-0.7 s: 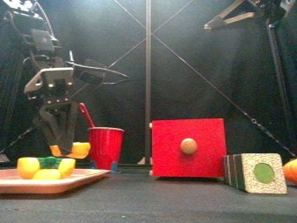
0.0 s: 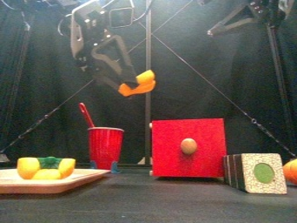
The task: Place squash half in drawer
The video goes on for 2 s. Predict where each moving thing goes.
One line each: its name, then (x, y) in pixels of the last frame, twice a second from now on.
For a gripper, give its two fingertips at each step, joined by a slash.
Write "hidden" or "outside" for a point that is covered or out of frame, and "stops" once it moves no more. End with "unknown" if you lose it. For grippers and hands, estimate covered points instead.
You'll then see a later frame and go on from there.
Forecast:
yellow-orange squash half: (138, 85) (164, 103) (174, 117) hidden hidden
left gripper: (134, 87)/(127, 94) (162, 105)/(154, 111) (174, 119)/(164, 124) (176, 119)/(162, 126) (175, 119)/(161, 126)
right gripper: (209, 33)/(200, 3) (221, 33)/(213, 4) (228, 29)/(222, 0) stops

